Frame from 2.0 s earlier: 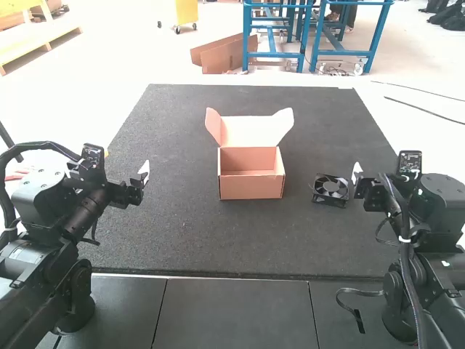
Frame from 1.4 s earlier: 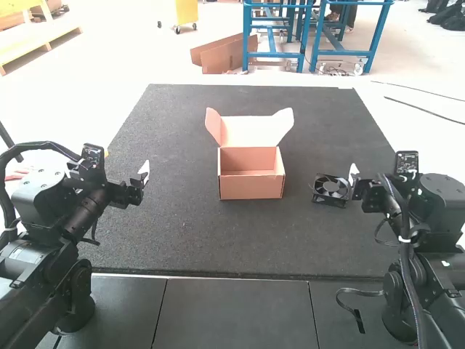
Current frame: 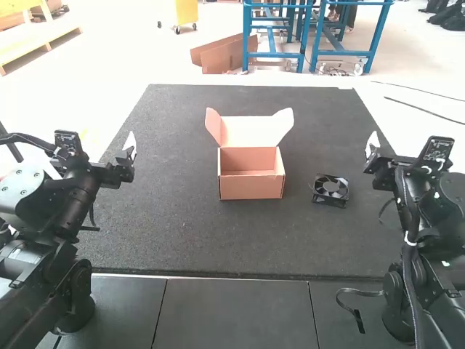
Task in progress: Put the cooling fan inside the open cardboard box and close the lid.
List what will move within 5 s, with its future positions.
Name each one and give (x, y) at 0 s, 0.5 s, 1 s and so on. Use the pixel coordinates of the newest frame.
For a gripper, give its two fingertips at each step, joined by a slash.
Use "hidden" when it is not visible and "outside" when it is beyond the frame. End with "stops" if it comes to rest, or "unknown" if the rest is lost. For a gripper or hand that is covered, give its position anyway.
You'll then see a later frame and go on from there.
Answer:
robot's left gripper: (89, 131)/(132, 133) (72, 106)/(118, 106) (81, 68)/(127, 68) (124, 86)/(162, 86) (156, 108)/(192, 110) (163, 115)/(197, 116) (161, 121)/(196, 122) stops
robot's right gripper: (375, 138)/(419, 142) (390, 113)/(437, 118) (379, 79)/(423, 87) (362, 99)/(401, 107) (351, 134)/(383, 144) (347, 165)/(382, 174) (348, 177)/(381, 184) (345, 188)/(377, 194) (344, 189)/(375, 195) (343, 193)/(374, 198) (346, 195)/(363, 199)

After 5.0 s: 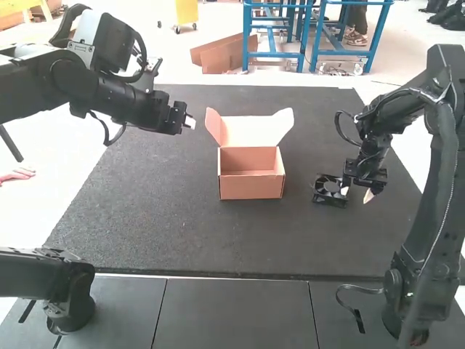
black cooling fan: (331, 190) (331, 190) (332, 168) (325, 129) (292, 128) (275, 136) (252, 146) (249, 157) (245, 166) (241, 176) (240, 177)
robot's left gripper: (161, 119)/(196, 120) (159, 123)/(194, 124) (159, 122)/(194, 126) (157, 121)/(191, 129) (156, 118)/(190, 128) (155, 112)/(189, 122) (156, 110)/(191, 120) (156, 110)/(191, 120) (155, 111)/(190, 121) (150, 100)/(186, 98) (156, 118)/(190, 115)
robot's right gripper: (346, 195)/(363, 199) (345, 195)/(345, 195) (348, 174)/(348, 174) (344, 135)/(344, 135) (311, 132)/(311, 132) (293, 138)/(293, 138) (270, 148)/(270, 148) (265, 156)/(265, 156) (262, 167)/(265, 167) (251, 135)/(277, 139) (285, 105)/(314, 102)

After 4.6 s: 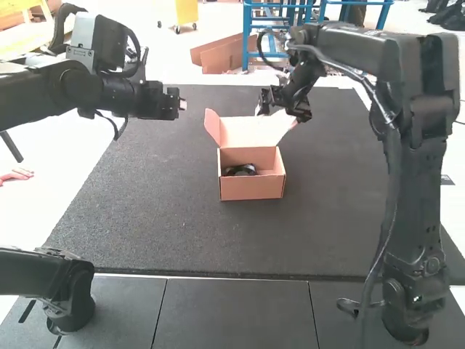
robot's left gripper: (150, 105)/(186, 102) (157, 122)/(191, 119) (163, 118)/(194, 114) (173, 116)/(203, 112) (195, 119)/(225, 116) (195, 121)/(225, 118) (195, 121)/(225, 118) (195, 121)/(224, 118) (194, 124)/(224, 121) (201, 130)/(231, 128) (199, 134)/(229, 133)
robot's right gripper: (258, 123)/(284, 127) (286, 112)/(315, 107) (285, 113)/(313, 113) (288, 105)/(314, 108) (286, 110)/(311, 113) (288, 117)/(303, 119) (294, 117)/(294, 117) (291, 115)/(291, 115) (280, 116)/(280, 116) (278, 128)/(278, 128) (279, 136)/(279, 136)

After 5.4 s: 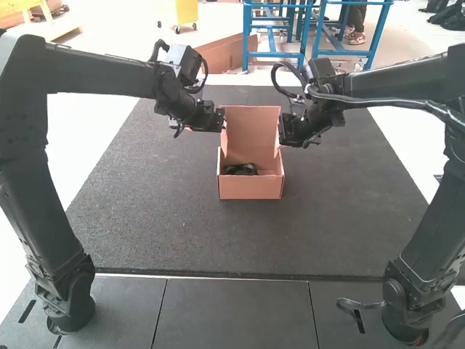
brown cardboard box: (251, 153) (251, 155) (251, 158) (251, 159) (251, 161) (250, 165) (250, 170) (250, 174) stops
robot's left gripper: (195, 127)/(226, 125) (191, 138)/(222, 137) (189, 137)/(221, 136) (184, 140)/(216, 140) (169, 111)/(202, 112) (200, 99)/(232, 101) (220, 117)/(251, 122) (225, 145)/(256, 153) (229, 167)/(259, 176) (225, 153)/(256, 160) (206, 102)/(240, 104)
robot's right gripper: (278, 144)/(278, 144) (282, 152)/(282, 152) (281, 161)/(281, 161) (278, 169)/(291, 168) (278, 133)/(308, 134) (301, 126)/(334, 130) (302, 139)/(334, 144) (301, 144)/(332, 149) (302, 150)/(333, 154) (301, 149)/(332, 153) (309, 127)/(341, 129)

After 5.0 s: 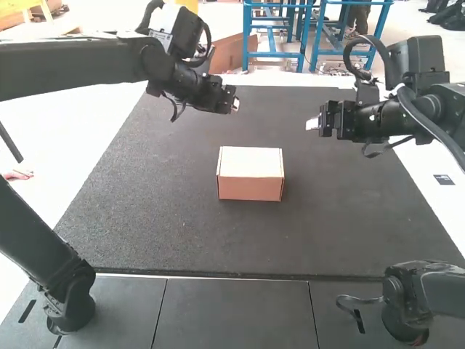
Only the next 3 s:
robot's left gripper: (204, 101)/(238, 102) (172, 95)/(207, 97) (147, 107)/(184, 117) (119, 130)/(159, 141) (119, 156)/(157, 163) (97, 157)/(137, 158) (89, 157)/(130, 157)
robot's right gripper: (310, 127)/(343, 128) (332, 115)/(370, 115) (343, 124)/(384, 120) (344, 137)/(385, 132) (352, 163)/(392, 161) (349, 169)/(388, 167) (348, 169)/(387, 168)

